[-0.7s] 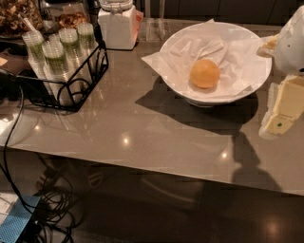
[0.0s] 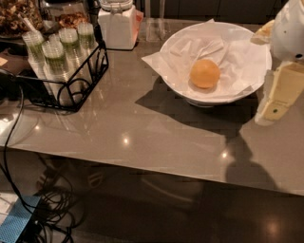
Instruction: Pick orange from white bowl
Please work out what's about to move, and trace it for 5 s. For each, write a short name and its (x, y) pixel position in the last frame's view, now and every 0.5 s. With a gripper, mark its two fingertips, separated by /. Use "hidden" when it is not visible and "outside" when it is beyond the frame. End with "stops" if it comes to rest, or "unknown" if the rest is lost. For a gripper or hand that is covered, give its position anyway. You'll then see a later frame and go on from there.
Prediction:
robot gripper: (262, 122)/(253, 41) (254, 105)/(242, 29) (245, 88)/(231, 18) (242, 81)/(230, 15) (239, 75)/(230, 13) (233, 69)/(227, 16) (222, 72)/(216, 27) (212, 77)/(205, 35) (207, 79)/(200, 40) (203, 81)/(196, 46) (203, 84)/(196, 52)

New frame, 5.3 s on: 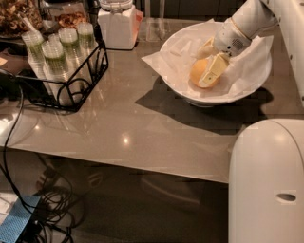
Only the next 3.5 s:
orange: (205, 74) (205, 74) (205, 74) (204, 73) (204, 73) (207, 69) (218, 58) (228, 48)
robot gripper: (202, 85)/(196, 56) (202, 86)/(197, 60) (203, 87)/(198, 62) (203, 86)/(198, 62) (203, 86)/(198, 63) (206, 83)/(201, 60) (215, 74)/(212, 50) (225, 65)/(222, 39)

